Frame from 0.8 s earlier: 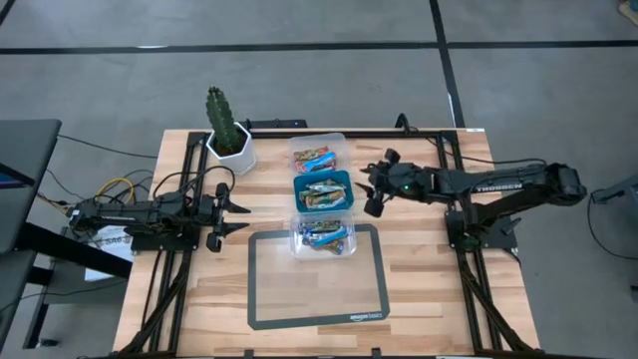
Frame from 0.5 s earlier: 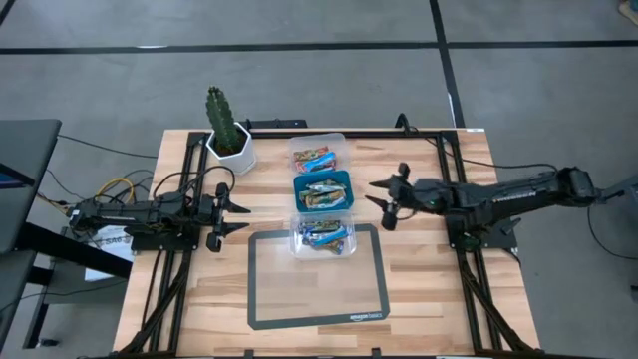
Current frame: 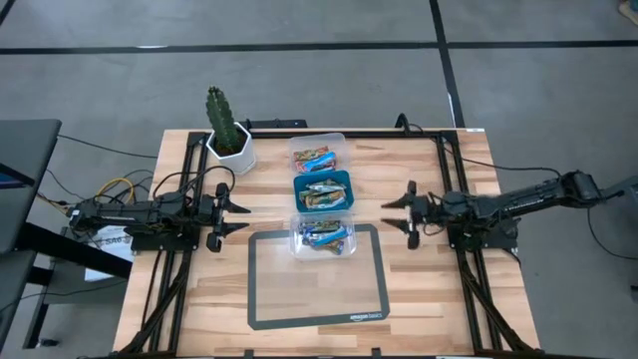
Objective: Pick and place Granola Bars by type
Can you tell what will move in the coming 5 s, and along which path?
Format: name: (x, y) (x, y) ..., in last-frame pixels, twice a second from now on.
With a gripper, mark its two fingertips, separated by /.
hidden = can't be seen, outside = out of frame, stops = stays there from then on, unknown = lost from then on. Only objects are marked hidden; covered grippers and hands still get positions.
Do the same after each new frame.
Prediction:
robot's right gripper: (381, 218)/(381, 207) (393, 236)/(391, 225) (399, 229)/(397, 218) (396, 211)/(396, 200) stops

